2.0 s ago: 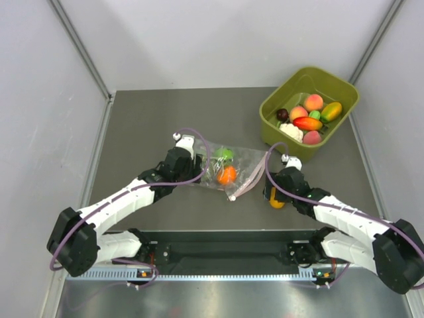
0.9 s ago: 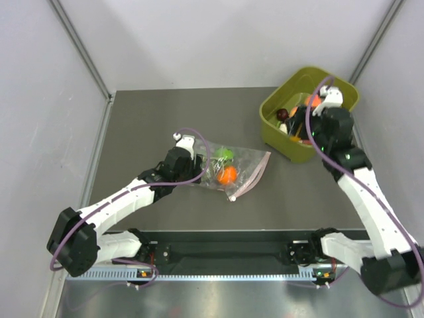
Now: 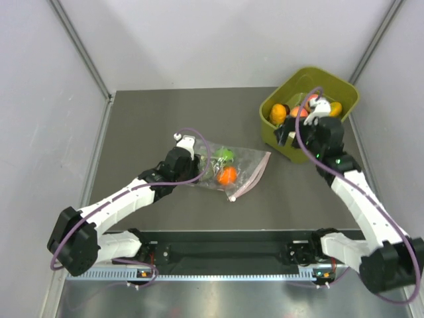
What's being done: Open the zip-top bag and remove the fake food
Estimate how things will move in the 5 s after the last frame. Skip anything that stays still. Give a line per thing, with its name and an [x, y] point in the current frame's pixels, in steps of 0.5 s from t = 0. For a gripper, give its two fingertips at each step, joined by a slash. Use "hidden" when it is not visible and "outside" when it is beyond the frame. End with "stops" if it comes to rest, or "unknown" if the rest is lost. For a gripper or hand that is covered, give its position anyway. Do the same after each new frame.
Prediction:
clear zip-top bag: [229, 168] [229, 168] [229, 168] [227, 168] [225, 167] [223, 166] [219, 165] [218, 164] stops
fake orange: [227, 175] [227, 176] [227, 176] [225, 177] [223, 176] [221, 176] [219, 174] stops
robot's left gripper: [186, 170]/[198, 172] [188, 170]/[197, 172] [188, 170]/[197, 172] [189, 172]/[198, 173] [192, 173]/[201, 175] [197, 174]/[205, 177] [202, 175]/[210, 177] [204, 176]/[205, 176] stops
robot's right gripper: [275, 131]/[298, 131] [265, 178]/[286, 176] [256, 185]/[275, 183] [242, 178]/[259, 176] [233, 180]/[248, 177] [221, 176]/[235, 173] [215, 174]/[228, 171] [217, 171]/[222, 170] [224, 177]/[234, 174] [230, 169]/[242, 168] [230, 166]/[242, 165]

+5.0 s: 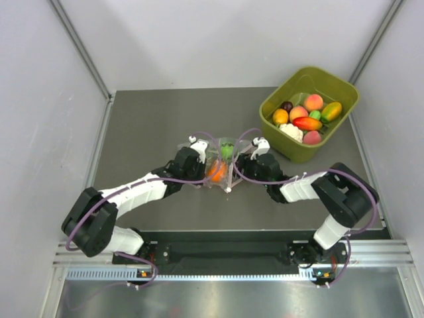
clear zip-top bag: [217, 162] [212, 157] [207, 156] [205, 154] [210, 160] [219, 166] [219, 167] [220, 167] [221, 167] [233, 166] [231, 169]
fake orange: [217, 171] [213, 167] [213, 165] [210, 165] [212, 170] [216, 175] [217, 178] [219, 178] [222, 178] [240, 173] [254, 182]
small green fake watermelon: [227, 151] [220, 144] [213, 142] [198, 142] [217, 148] [229, 158] [228, 157] [231, 156] [234, 156] [244, 154] [241, 161]
netted fake melon with stem: [201, 161] [196, 162] [196, 162] [196, 163] [195, 162] [205, 163] [205, 164] [209, 164] [212, 164] [218, 162] [217, 162]
robot's left gripper: [204, 176]/[204, 176] [207, 177]/[207, 177] [210, 177]/[210, 177] [220, 184]/[220, 184] [203, 174]/[203, 174] [201, 176]/[201, 176] [204, 177]/[204, 177] [210, 177]/[210, 177] [209, 177]/[209, 177] [208, 173]/[208, 173] [201, 171]/[201, 171]
robot's right gripper: [230, 166]/[242, 165] [221, 162]/[233, 159] [210, 167]/[221, 163] [207, 161]/[212, 157] [223, 174]/[223, 174] [230, 180]/[233, 179] [225, 174]/[234, 172] [219, 175]/[229, 171] [225, 174]/[229, 172] [247, 169]/[253, 168] [261, 176]/[267, 176]

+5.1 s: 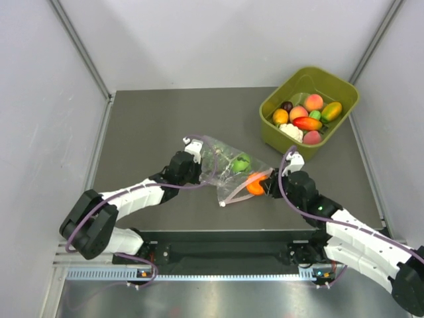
fake orange: [257, 184] [264, 181] [291, 134] [309, 124] [313, 132] [312, 137] stops
small green fake watermelon: [240, 163] [239, 165] [239, 166] [240, 166] [240, 165] [241, 165] [242, 164] [243, 161] [243, 160] [242, 160] [253, 161]
netted fake melon with stem: [217, 162] [216, 160] [215, 160] [216, 160] [217, 160] [218, 160] [219, 161] [222, 164] [225, 170] [224, 170] [229, 170]
robot's left gripper: [200, 171]/[200, 171] [198, 170]/[198, 170] [198, 170]/[198, 170] [198, 171]/[198, 171] [200, 171]/[200, 171] [201, 172]/[201, 172] [202, 173]/[202, 173] [209, 176]/[209, 176] [218, 188]/[218, 188] [219, 190]/[219, 190] [215, 185]/[215, 185]
robot's right gripper: [262, 181]/[269, 181] [268, 180]/[275, 178] [293, 135]/[301, 134] [309, 115]/[321, 119] [296, 118]/[319, 121] [259, 181]/[273, 176] [250, 197]/[263, 193] [244, 190]/[258, 186] [236, 179]/[250, 173] [232, 180]/[235, 178] [239, 173]/[239, 173]

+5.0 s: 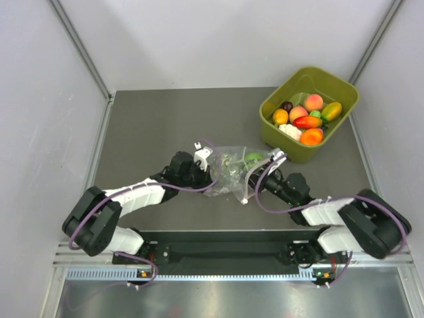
small green fake watermelon: [254, 161] [263, 187] [263, 187] [264, 187] [270, 187] [267, 184] [268, 189] [280, 190] [296, 150] [315, 114] [290, 113]
netted fake melon with stem: [229, 170] [238, 175] [237, 175] [236, 175] [236, 174] [234, 172] stops
robot's left gripper: [214, 184]/[214, 184] [209, 178]/[209, 178] [209, 177]/[209, 177] [210, 177]/[210, 177] [211, 177]/[211, 177] [211, 177]/[211, 177] [209, 176]/[209, 176] stops
robot's right gripper: [241, 172]/[241, 172] [252, 175]/[252, 175] [249, 179]/[251, 178] [251, 176]/[265, 169] [255, 181]/[273, 175] [253, 179]/[270, 175] [259, 181]/[276, 179] [269, 181]/[288, 179] [285, 134]/[308, 132] [307, 102]/[326, 104] [301, 99]/[325, 100]

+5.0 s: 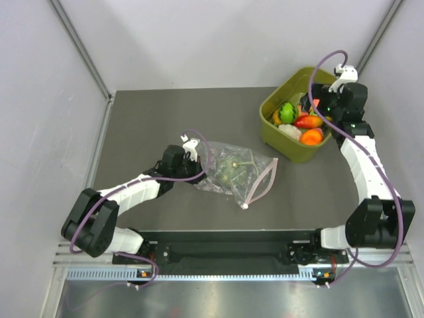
robot's left gripper: [206, 176]/[206, 176] [206, 176]/[206, 176] [206, 176]/[206, 176] [208, 178]/[208, 178] [213, 181]/[213, 181] [219, 183]/[219, 183] [218, 183]/[218, 183] [211, 176]/[211, 176] [204, 170]/[207, 171] [213, 156]/[228, 167] [226, 171]/[239, 184]
robot's right gripper: [301, 99]/[325, 100] [266, 160]/[287, 156] [268, 185]/[288, 183] [248, 188]/[266, 183] [238, 180]/[254, 171] [235, 179]/[244, 173] [248, 171]/[248, 171] [259, 175]/[260, 175] [254, 187]/[255, 187] [252, 189]/[252, 189] [251, 189]/[251, 189]

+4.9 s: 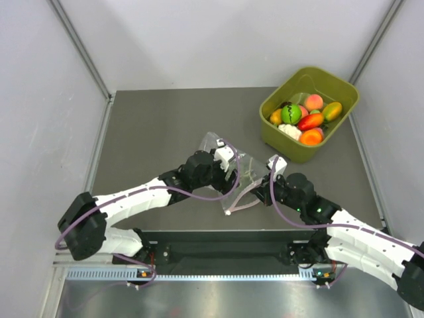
clear zip-top bag: [231, 173] [231, 172] [231, 169] [227, 168] [226, 178] [229, 193] [229, 204] [225, 196] [197, 171] stops
netted fake melon with stem: [237, 178] [240, 177] [243, 175] [240, 174] [241, 178] [247, 170] [252, 154] [262, 132] [306, 103] [316, 102] [319, 99]
red-orange fake mango: [311, 122] [311, 122] [311, 122] [311, 122] [311, 122] [311, 122] [311, 122] [311, 122] [311, 122] [316, 123] [321, 125]
robot's left gripper: [225, 170]/[239, 184] [237, 177]/[238, 178] [239, 171]/[239, 171] [235, 156]/[235, 156] [229, 162]/[229, 162] [223, 181]/[223, 181] [231, 196]/[231, 196] [223, 181]/[223, 181] [192, 155]/[192, 155] [173, 153]/[195, 152] [166, 143]/[188, 141]
robot's right gripper: [251, 189]/[251, 189] [250, 191]/[250, 191] [250, 197]/[250, 197] [246, 205]/[246, 205] [252, 182]/[252, 182] [256, 164]/[257, 164] [254, 142]/[254, 142] [273, 112]/[273, 112] [318, 81]/[319, 81] [304, 82]/[328, 88] [305, 104]/[330, 108]

